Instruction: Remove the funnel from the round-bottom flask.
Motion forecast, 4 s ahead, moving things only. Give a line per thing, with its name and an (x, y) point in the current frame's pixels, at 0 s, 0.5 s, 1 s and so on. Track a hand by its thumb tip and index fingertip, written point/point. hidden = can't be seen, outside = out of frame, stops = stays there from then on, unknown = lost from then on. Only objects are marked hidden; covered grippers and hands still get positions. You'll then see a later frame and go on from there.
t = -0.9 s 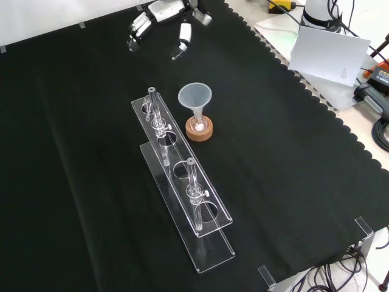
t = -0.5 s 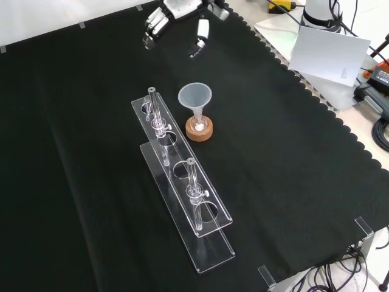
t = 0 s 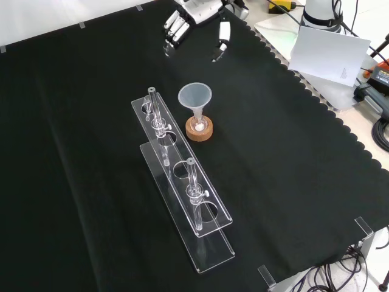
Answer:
translucent plastic funnel: (196, 100) (196, 100) (196, 100) (196, 100) (196, 100) (196, 100) (197, 100) (197, 96) (199, 86)
white five-fingered robot hand: (214, 60)/(168, 55) (225, 71)/(175, 69) (235, 81)/(182, 84) (233, 89)/(177, 94) (232, 99)/(176, 107) (226, 100)/(176, 108) (220, 101)/(176, 108) (218, 98)/(177, 103) (219, 89)/(178, 94)

